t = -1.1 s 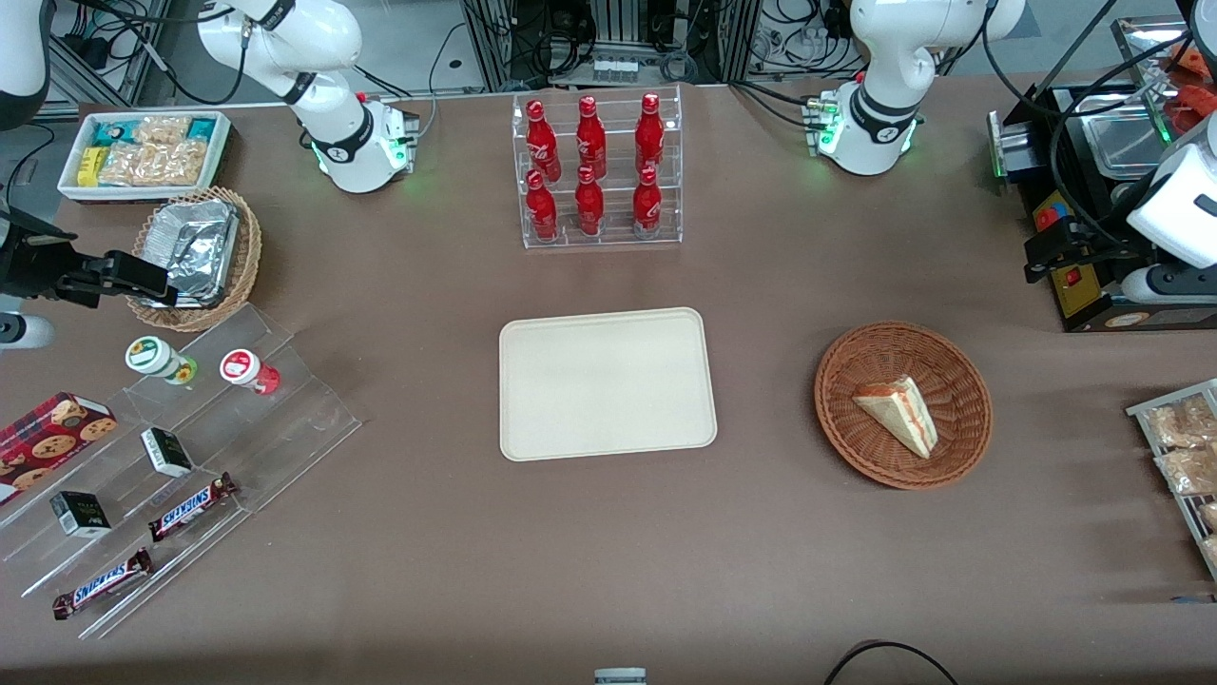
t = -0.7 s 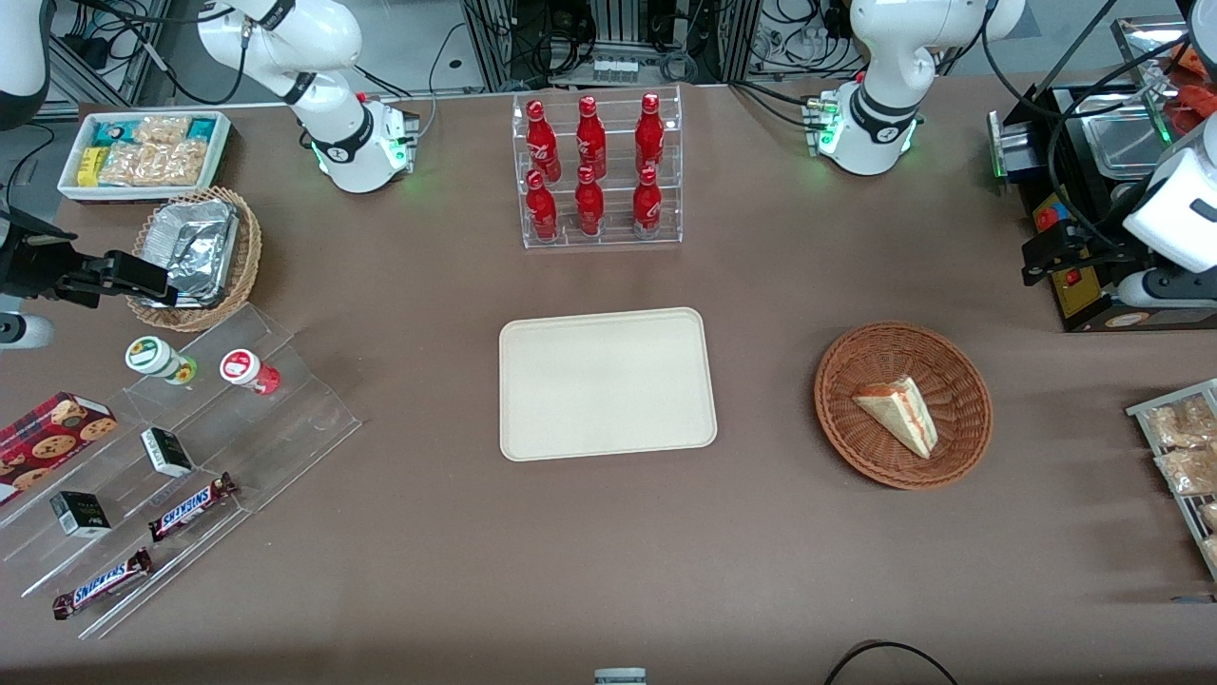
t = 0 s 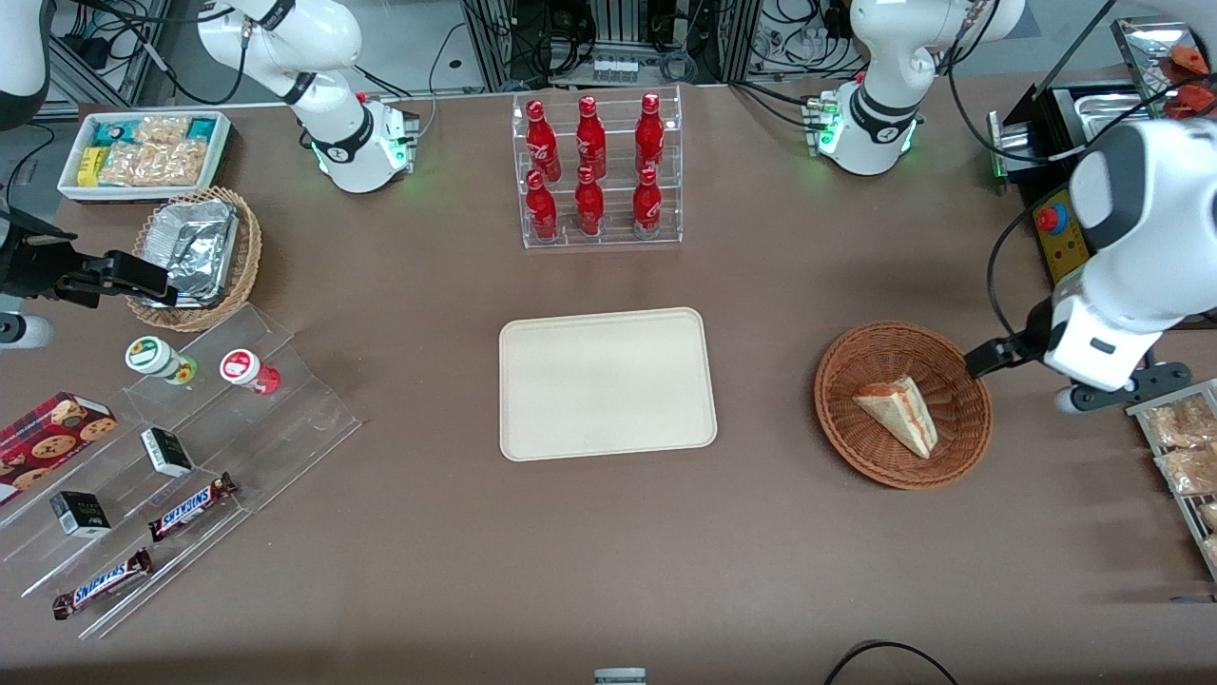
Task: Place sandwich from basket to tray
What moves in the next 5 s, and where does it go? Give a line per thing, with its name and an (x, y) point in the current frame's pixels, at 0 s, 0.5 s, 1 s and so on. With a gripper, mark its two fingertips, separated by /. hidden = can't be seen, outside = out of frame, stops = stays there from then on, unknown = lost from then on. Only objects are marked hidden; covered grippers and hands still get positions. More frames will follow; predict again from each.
triangular sandwich: (899, 413) (899, 413) (899, 413) (899, 413) (899, 413) (901, 421) (890, 421) (799, 408) (710, 391) (664, 380) (632, 370)
gripper: (974, 371)/(1037, 355) (921, 396)/(965, 366) (898, 395)/(937, 364) (889, 410)/(925, 378) (885, 412)/(918, 383) (895, 410)/(903, 403) (891, 408)/(898, 402) (799, 388)/(808, 385) (702, 364)/(711, 362) (630, 355)/(638, 355) (612, 347)/(619, 347)

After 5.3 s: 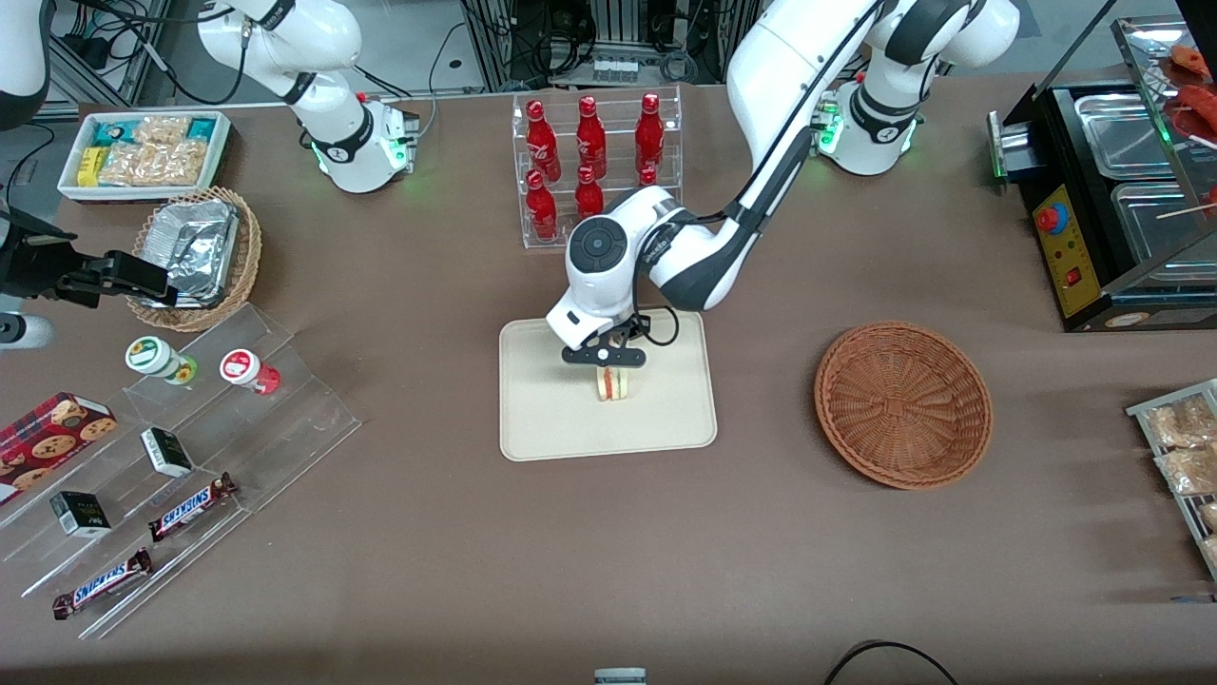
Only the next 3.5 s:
gripper: (608, 341)/(615, 341) (604, 340)/(614, 341) (587, 338)/(627, 339) (588, 333)/(641, 332) (676, 331)/(738, 320) (816, 322)/(886, 312) (935, 297)/(1010, 295) (987, 270)/(1064, 273)

